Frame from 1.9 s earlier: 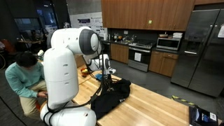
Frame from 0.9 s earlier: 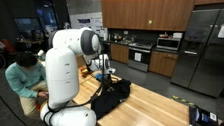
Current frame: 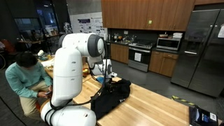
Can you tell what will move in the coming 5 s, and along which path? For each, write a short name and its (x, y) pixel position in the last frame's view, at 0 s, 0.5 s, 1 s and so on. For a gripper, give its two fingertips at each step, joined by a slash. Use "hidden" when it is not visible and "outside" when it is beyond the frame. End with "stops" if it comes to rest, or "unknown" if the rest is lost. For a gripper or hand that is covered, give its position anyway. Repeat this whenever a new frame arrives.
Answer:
black printed t-shirt: (110, 97) (110, 96) (111, 96) (111, 97) (113, 101) (114, 105) stops
gripper: (111, 94)/(109, 92) (111, 91)/(111, 91) (116, 90)/(116, 90) (119, 98)/(119, 98) (128, 114)/(128, 113) (132, 122)/(133, 121) (122, 99)/(122, 97) (120, 90)/(120, 87) (120, 91)/(120, 88) (120, 91)/(120, 88) (118, 92)/(117, 89)

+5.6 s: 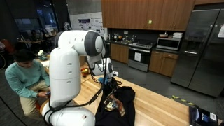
black printed t-shirt: (115, 106) (115, 106) (115, 106) (115, 106) (116, 105) (117, 104) (118, 104) (120, 104) (120, 104) (122, 105) (123, 105)
gripper: (115, 94)/(110, 91) (117, 94)/(111, 92) (117, 94)/(111, 92) (120, 93)/(115, 92) (118, 90)/(118, 90) (125, 85)/(125, 85) (135, 83)/(135, 83) (143, 85)/(143, 85) (144, 86)/(144, 86) (151, 91)/(150, 91) (155, 95)/(155, 94)

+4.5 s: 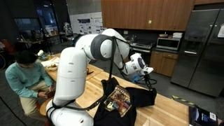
black printed t-shirt: (122, 105) (123, 105) (127, 107) (127, 107) (128, 107) (128, 107) (128, 107) (128, 107) (128, 107) (128, 107) (128, 106)
gripper: (151, 91)/(151, 91) (156, 95)/(156, 95) (167, 97)/(167, 97) (170, 101)/(169, 100) (162, 89)/(161, 87) (152, 82)/(152, 79) (147, 84)/(146, 80) (137, 86)/(137, 82) (135, 91)/(138, 87) (134, 95)/(137, 92) (136, 92)/(137, 91)

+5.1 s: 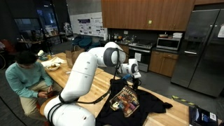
black printed t-shirt: (128, 105) (129, 105) (129, 104) (129, 104) (129, 104) (132, 105) (135, 107) stops
gripper: (136, 92)/(137, 91) (136, 91)/(137, 91) (136, 90)/(136, 90) (136, 89)/(136, 89) (136, 87)/(137, 87) (140, 87)/(140, 86) (146, 89)/(146, 88) (145, 90)/(147, 89) (137, 87)/(138, 83) (135, 92)/(134, 90) (135, 93)/(133, 90)

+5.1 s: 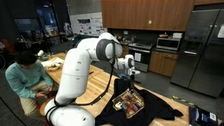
gripper: (134, 93)/(132, 90) (124, 97)/(122, 95) (121, 103)/(119, 101) (119, 109)/(117, 107) (118, 112)/(117, 111) (119, 114)/(119, 114) (119, 118)/(119, 118) (117, 122)/(117, 121) outside outside outside/(115, 125)

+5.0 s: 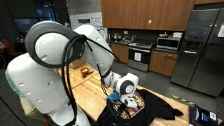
gripper: outside/(115, 125) (117, 116)/(118, 109) (118, 103)/(116, 97) (116, 100)/(111, 94) (112, 100)/(105, 96) (109, 99)/(106, 98) (116, 100)/(111, 98) (116, 100)/(113, 99) (114, 102)/(114, 102) (111, 102)/(110, 102) (108, 102)/(108, 102)

